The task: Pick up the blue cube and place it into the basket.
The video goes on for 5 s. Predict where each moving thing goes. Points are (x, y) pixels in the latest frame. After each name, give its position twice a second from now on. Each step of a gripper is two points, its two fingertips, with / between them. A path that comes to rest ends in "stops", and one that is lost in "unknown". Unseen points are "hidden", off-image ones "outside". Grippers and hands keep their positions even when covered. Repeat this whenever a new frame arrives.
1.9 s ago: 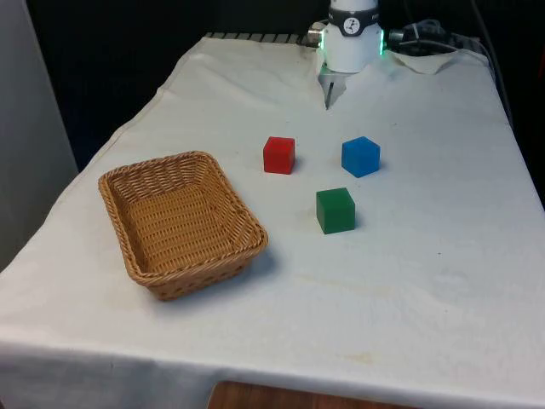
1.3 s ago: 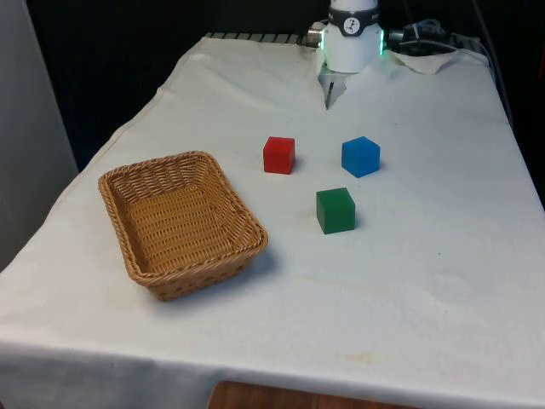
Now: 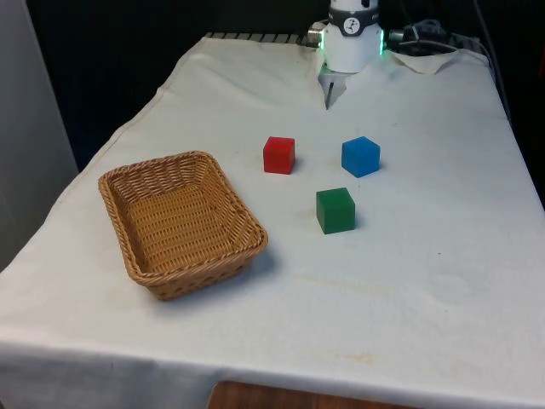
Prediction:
black two-finger gripper: (365, 6)/(429, 0) (370, 32)/(433, 22) (374, 53)/(433, 43) (377, 66)/(432, 54) (376, 84)/(425, 69) (361, 92)/(408, 78) (353, 113)/(398, 99) (356, 132)/(398, 116) (351, 142)/(392, 127) (341, 150)/(383, 134) (337, 160)/(377, 143)

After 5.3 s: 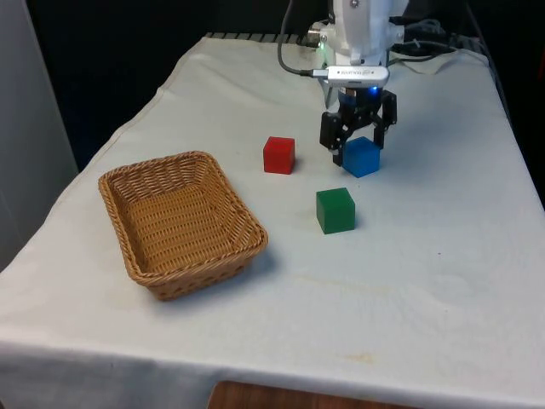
blue cube: (360, 157) (360, 158) (361, 150) (363, 125) (364, 115) (360, 111) (353, 105) (347, 96) (339, 93) (327, 96) (303, 100)
black two-finger gripper: (338, 164)/(378, 147) (345, 167)/(372, 152) (345, 159)/(373, 144) (347, 135)/(375, 119) (348, 125)/(377, 109) (344, 121)/(375, 105) (336, 115)/(368, 101) (328, 106)/(362, 93) (320, 102)/(355, 91) (308, 104)/(343, 94) (284, 108)/(320, 98)

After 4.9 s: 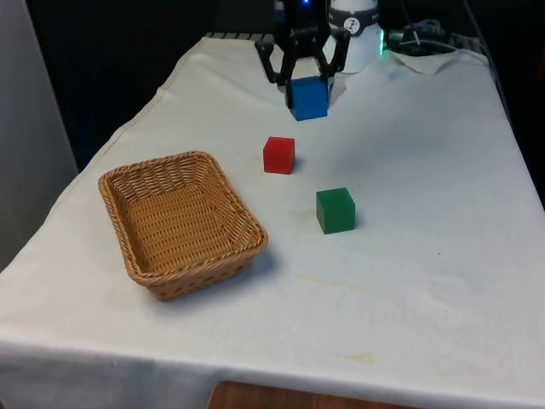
blue cube: (308, 98) (282, 106) (260, 119) (242, 133) (223, 133) (203, 145) (183, 157) (171, 176) (165, 198) (171, 209) (175, 213)
black two-finger gripper: (290, 107)/(325, 96) (263, 114)/(299, 107) (241, 127)/(278, 122) (224, 142)/(261, 137) (205, 141)/(242, 137) (185, 153)/(223, 150) (165, 166)/(203, 162) (152, 184)/(190, 181) (147, 205)/(185, 202) (149, 214)/(191, 210) (139, 206)/(199, 200)

